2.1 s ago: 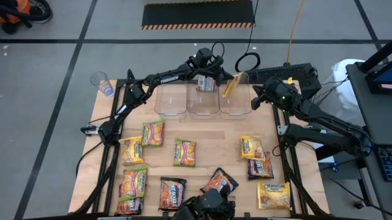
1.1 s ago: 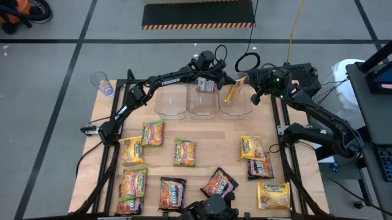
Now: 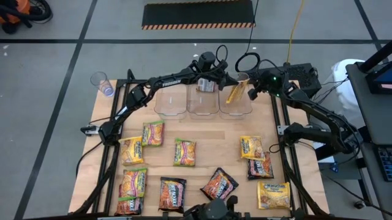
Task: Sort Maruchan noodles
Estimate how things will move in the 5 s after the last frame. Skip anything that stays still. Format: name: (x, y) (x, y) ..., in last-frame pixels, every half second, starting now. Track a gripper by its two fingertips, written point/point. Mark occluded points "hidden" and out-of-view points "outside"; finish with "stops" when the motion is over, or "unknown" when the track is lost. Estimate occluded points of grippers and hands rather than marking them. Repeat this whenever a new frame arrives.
yellow noodle packet: (236, 92) (237, 93) (237, 95) (237, 96) (236, 94) (234, 91) (235, 93) (235, 97) (234, 100) (233, 102) (231, 103)
robot's left gripper: (239, 84)/(239, 84) (240, 86)/(240, 86) (241, 88)/(241, 88) (241, 88)/(241, 88) (239, 83)/(239, 83) (236, 80)/(236, 80) (236, 86)/(236, 86) (236, 89)/(236, 89) (236, 93)/(236, 93) stops
robot's right gripper: (250, 79)/(250, 79) (249, 83)/(251, 80) (248, 86)/(249, 84) (248, 85)/(248, 85) (249, 80)/(249, 80) (248, 77)/(248, 77) (248, 77)/(248, 77) (244, 83)/(245, 81) (244, 86)/(244, 84) (242, 89)/(243, 88) (241, 90)/(241, 90)

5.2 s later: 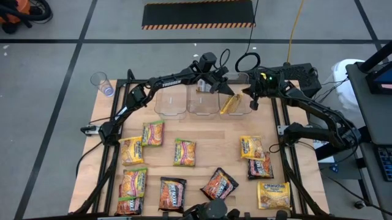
yellow noodle packet: (231, 104) (233, 99) (236, 93) (234, 90) (235, 86) (236, 83) stops
green and pink noodle packet: (205, 83) (205, 83) (205, 83) (205, 84) (205, 87) (205, 91) stops
robot's left gripper: (234, 95)/(234, 95) (234, 87)/(234, 87) (233, 86)/(233, 86) (233, 82)/(233, 82) (232, 79)/(232, 79) (231, 76)/(231, 76) (229, 75)/(229, 75) (228, 76)/(228, 76) (228, 75)/(229, 75) (228, 71)/(229, 71) (235, 64)/(235, 65)
robot's right gripper: (241, 90)/(241, 90) (244, 87)/(244, 87) (245, 85)/(245, 85) (243, 83)/(243, 83) (243, 79)/(243, 79) (247, 74)/(247, 74) (246, 75)/(246, 75) (245, 75)/(245, 75) (245, 75)/(245, 74) (246, 68)/(248, 66) (254, 61)/(257, 58)

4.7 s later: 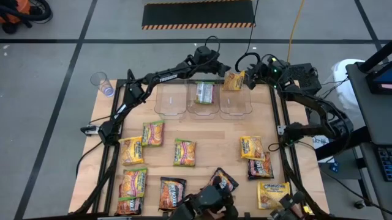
robot's left gripper: (230, 67)/(231, 68) (235, 62)/(235, 63) (212, 82)/(212, 84) (205, 92)/(205, 94) (200, 101)/(200, 104) (196, 101)/(196, 104) (197, 101)/(197, 103) (197, 99)/(197, 102) (194, 98)/(194, 101) (198, 95)/(198, 97) (206, 89)/(206, 89)
robot's right gripper: (248, 66)/(250, 64) (255, 65)/(257, 63) (252, 76)/(254, 73) stops

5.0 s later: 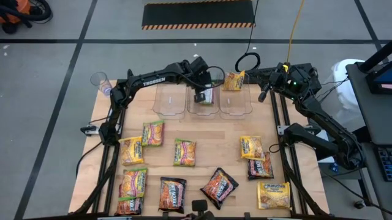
robot's left gripper: (206, 89)/(206, 89) (207, 94)/(207, 94) (209, 91)/(209, 91) (207, 92)/(207, 93) (207, 96)/(207, 97) (207, 97)/(208, 99) (207, 98)/(207, 102) (202, 105)/(202, 108) (196, 100)/(197, 103) stops

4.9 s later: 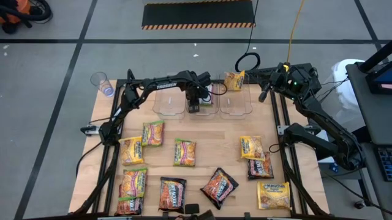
robot's left gripper: (195, 102)/(195, 105) (195, 102)/(195, 104) (194, 102)/(194, 102) (194, 103)/(194, 103) (195, 103)/(195, 104) (201, 98)/(201, 98) (198, 98)/(198, 98) (198, 98)/(198, 99) (198, 102)/(198, 105) stops

